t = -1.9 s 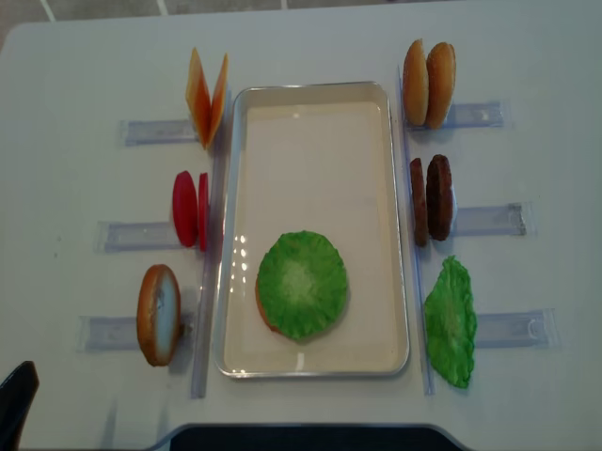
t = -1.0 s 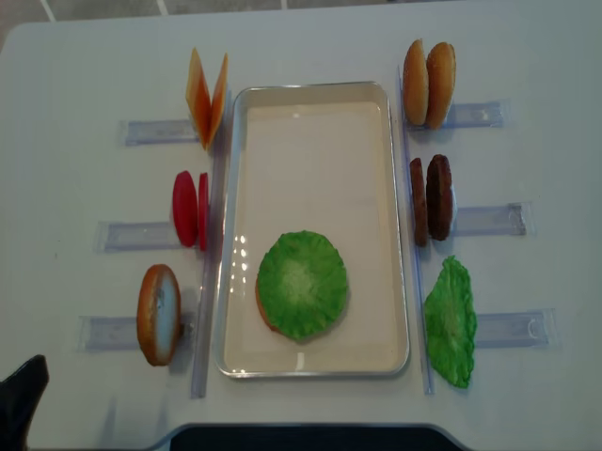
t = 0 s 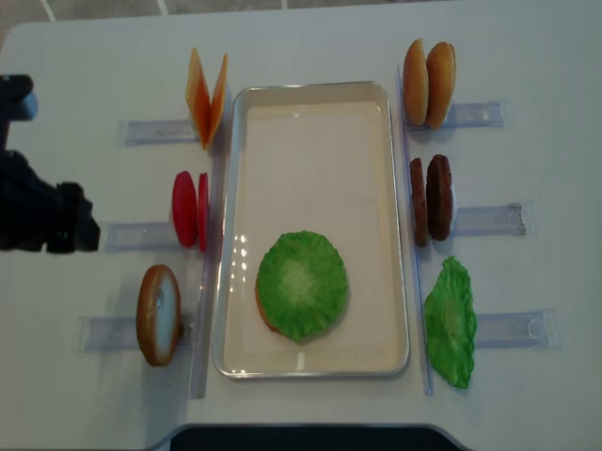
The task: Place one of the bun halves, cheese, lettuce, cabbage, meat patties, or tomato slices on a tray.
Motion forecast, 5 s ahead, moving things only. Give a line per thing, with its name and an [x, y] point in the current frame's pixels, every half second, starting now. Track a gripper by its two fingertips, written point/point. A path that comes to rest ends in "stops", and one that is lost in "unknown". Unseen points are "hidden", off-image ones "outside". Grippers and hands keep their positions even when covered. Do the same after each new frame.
black robot gripper: [62, 250]/[97, 246] [71, 173]/[121, 171] [84, 182]/[133, 179] [112, 181]/[158, 174] [148, 170]/[198, 166] [180, 163]/[234, 162] [187, 179]/[239, 182] [191, 190]/[242, 196] [187, 194]/[237, 203] [178, 202]/[227, 214] [187, 210]/[217, 219]

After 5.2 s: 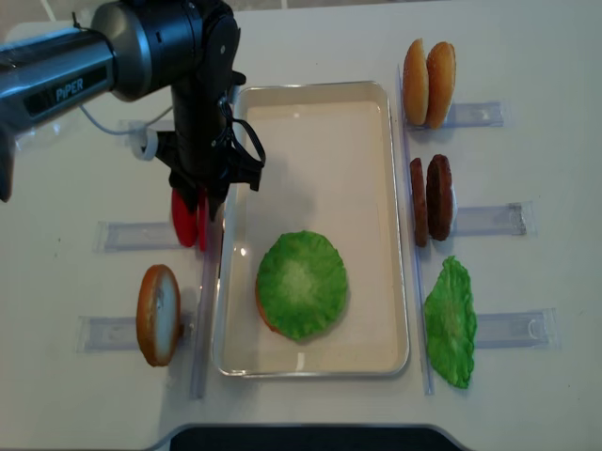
red tomato slice: [202, 211] [201, 206] [215, 207] [232, 283] [241, 291] [272, 267] [291, 279] [295, 278] stops
black robot gripper: [192, 213]/[213, 221] [197, 208]/[207, 214] [208, 210]/[215, 213] [224, 284]/[232, 283] [231, 294]/[239, 292] [260, 270]/[268, 267] [278, 279]/[286, 277] [283, 279]/[291, 277] stops

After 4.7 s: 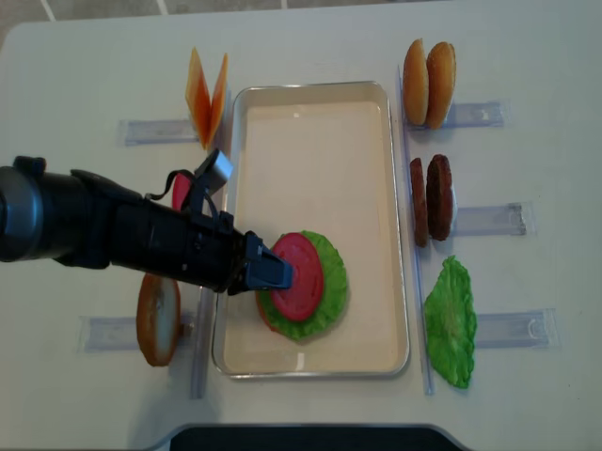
red tomato slice: [296, 277] [295, 280] [292, 286] stops
black robot gripper: [284, 278]/[293, 275] [278, 285]/[297, 278] [269, 299]/[297, 289] [246, 274]/[277, 263] [212, 226]/[246, 221] [126, 200]/[165, 197] [44, 201]/[85, 201] [19, 255]/[65, 252] [16, 349]/[53, 331] [6, 372]/[33, 353] [0, 376]/[8, 358]

